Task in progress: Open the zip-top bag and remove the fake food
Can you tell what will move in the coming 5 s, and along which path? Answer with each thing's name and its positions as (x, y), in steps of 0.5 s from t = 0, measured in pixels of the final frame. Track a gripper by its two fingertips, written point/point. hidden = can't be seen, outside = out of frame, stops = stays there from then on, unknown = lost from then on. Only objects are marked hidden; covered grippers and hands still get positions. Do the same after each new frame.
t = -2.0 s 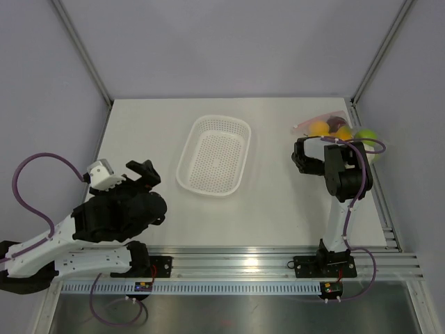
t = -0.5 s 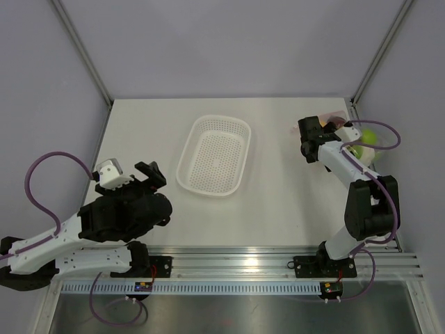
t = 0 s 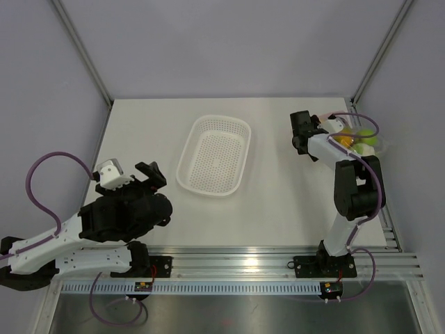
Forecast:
clear zip-top bag of fake food: (341, 139) (341, 139) (341, 139) (339, 138) (321, 138) (306, 146) (298, 155) stops
robot's left gripper: (128, 176)/(154, 163) (130, 176)/(156, 163) (130, 176)/(156, 163) (130, 176)/(156, 163) (129, 176)/(156, 163) (129, 176)/(156, 163) (134, 175)/(161, 163) (137, 175)/(164, 163) (142, 178)/(167, 165) (154, 182)/(176, 167) (155, 193)/(179, 183)
robot's right gripper: (307, 135)/(320, 153) (303, 129)/(312, 147) (307, 134)/(312, 147) (311, 142)/(311, 142) (300, 143)/(300, 143) (281, 153)/(281, 153) (281, 166)/(299, 177) (279, 169)/(294, 182) (274, 169)/(289, 183) stops

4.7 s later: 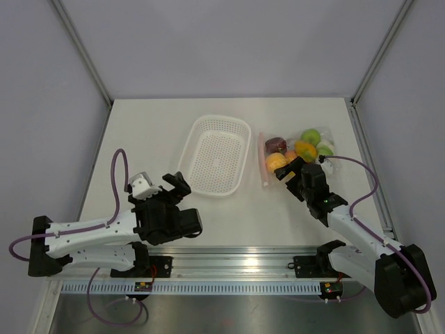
clear zip-top bag of fake food: (298, 155) (298, 155) (298, 155) (298, 155) (298, 155) (297, 156) (294, 157) (290, 159) (287, 165) (286, 170) (286, 170)
robot's left gripper: (155, 185)/(178, 172) (159, 194)/(183, 186) (175, 192)/(201, 186) (175, 186)/(200, 177) (168, 184)/(192, 173) (190, 187)/(204, 172) (206, 169)/(226, 166) (230, 177)/(250, 181) (230, 168)/(250, 179) (223, 167)/(244, 179) (217, 165)/(239, 176)
robot's right gripper: (276, 171)/(290, 185) (277, 170)/(290, 184) (277, 170)/(290, 184) (279, 175)/(286, 183) (282, 178)/(282, 178) (282, 176)/(282, 176) (283, 167)/(283, 167) (280, 167)/(280, 167) (279, 165)/(285, 170) (271, 173)/(280, 184) (270, 191)/(280, 202)

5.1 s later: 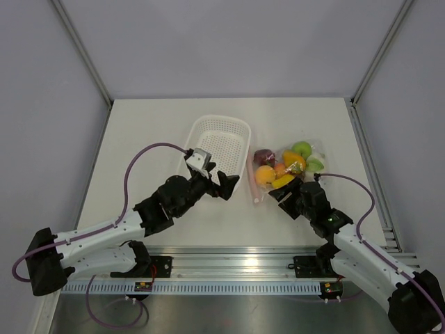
clear zip-top bag of fake food: (286, 170) (287, 169) (287, 169) (285, 168) (285, 171) (286, 174) (286, 175) (286, 175) (286, 176) (285, 179) (284, 181)
robot's left gripper: (217, 164)/(238, 176) (216, 165)/(238, 178) (224, 171)/(242, 190) (246, 178)/(258, 203) (262, 173)/(267, 198) (268, 175)/(269, 198) (273, 179)/(272, 194) (270, 186)/(270, 194) (269, 185)/(269, 191) (269, 185)/(269, 187) (268, 185)/(268, 187)
robot's right gripper: (270, 193)/(279, 203) (268, 190)/(272, 196) (273, 183)/(273, 183) (275, 176)/(275, 176) (278, 177)/(278, 177) (277, 180)/(277, 180) (276, 181)/(276, 181) (277, 181)/(277, 181) (277, 181)/(277, 181) (277, 180)/(278, 181) (267, 178)/(277, 183)

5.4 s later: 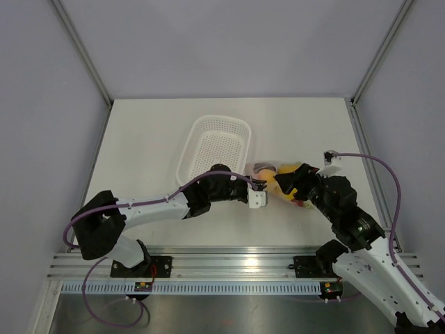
robot's right gripper: (276, 176)/(289, 179) (269, 188)/(287, 178) (273, 178)/(294, 175) (275, 170)/(286, 187) (273, 178)/(277, 195) (270, 183)/(270, 185) (276, 186)/(276, 186) (275, 181)/(276, 190) (271, 180)/(273, 189) (268, 181)/(270, 188) (267, 184)/(267, 184)

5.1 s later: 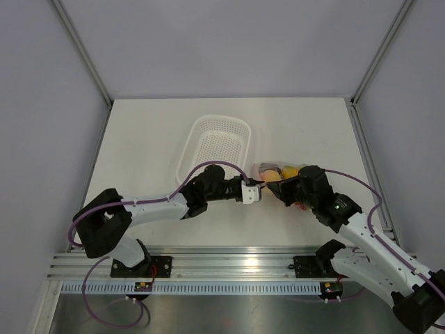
clear zip-top bag of fake food: (286, 183) (288, 183) (291, 184) (293, 189) (296, 196) (297, 199) (297, 200) (294, 202) (289, 206) (286, 210) (283, 214)
robot's left gripper: (265, 184)/(265, 186) (267, 183)/(267, 184) (269, 182)/(269, 184) (269, 182)/(269, 183) (266, 178)/(266, 180) (262, 172)/(263, 174) (258, 169)/(258, 171) (251, 155)/(257, 166) (243, 151)/(251, 161) (238, 151)/(247, 160) (235, 150)/(244, 159)
robot's right gripper: (267, 184)/(267, 184) (270, 184)/(270, 184) (274, 186)/(274, 186) (278, 188)/(278, 188) (285, 191)/(285, 191) (293, 191)/(293, 191) (295, 191)/(295, 191) (299, 190)/(299, 190) (284, 200)/(284, 200) (275, 213)/(282, 219) (275, 204)/(289, 210)

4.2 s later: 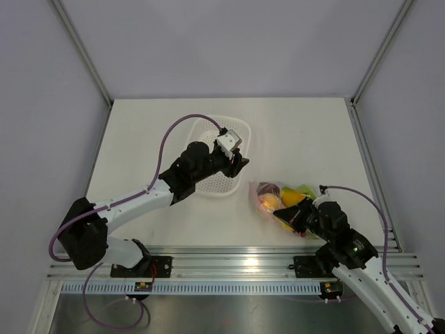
clear zip-top bag of fake food: (287, 208) (284, 212) (282, 216) (282, 216) (282, 216) (282, 215) (283, 215) (290, 214) (297, 206) (296, 203) (296, 202)
robot's left gripper: (240, 151)/(249, 160) (238, 150)/(247, 159) (232, 147)/(241, 156) (230, 147)/(240, 155) (229, 147)/(239, 155) (229, 147)/(239, 154) (229, 147)/(239, 155) (228, 150)/(238, 158) (231, 151)/(240, 158) (240, 168)/(248, 175) (253, 174)/(258, 183)
robot's right gripper: (275, 213)/(275, 213) (278, 211)/(288, 217) (267, 203)/(285, 208) (255, 205)/(275, 207) (252, 204)/(276, 207) (254, 204)/(277, 208) (259, 206)/(270, 208) (277, 207)/(277, 207) (290, 184)/(290, 184) (288, 184)/(288, 184) (287, 186)/(287, 186)

